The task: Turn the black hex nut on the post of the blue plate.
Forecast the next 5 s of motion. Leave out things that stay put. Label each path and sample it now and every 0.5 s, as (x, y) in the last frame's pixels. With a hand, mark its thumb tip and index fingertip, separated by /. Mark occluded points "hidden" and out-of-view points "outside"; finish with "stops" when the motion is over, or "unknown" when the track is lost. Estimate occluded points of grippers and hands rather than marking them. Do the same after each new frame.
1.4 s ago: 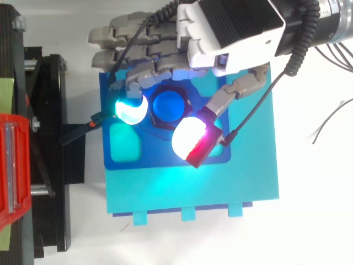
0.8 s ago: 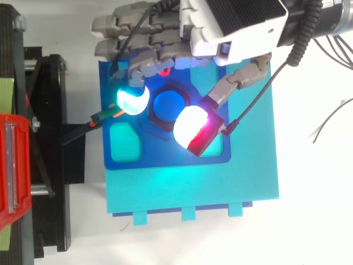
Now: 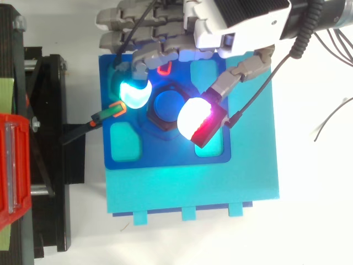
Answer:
five-fingered robot hand: (190, 126)/(136, 98) (192, 127)/(136, 99) (195, 132)/(137, 99) (196, 134)/(138, 99) (201, 137)/(138, 99) (203, 137)/(139, 99) (202, 137)/(136, 100) (210, 147)/(122, 102) (241, 151)/(135, 92) (306, 152)/(206, 71) (333, 154)/(244, 82)

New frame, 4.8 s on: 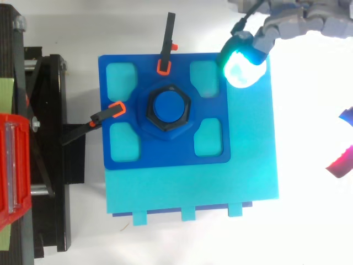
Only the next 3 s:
five-fingered robot hand: (329, 153)/(244, 76) (343, 157)/(244, 96) (335, 155)/(242, 101) (325, 141)/(242, 101) (324, 138)/(242, 101) (323, 135)/(242, 101) (323, 134)/(242, 101)

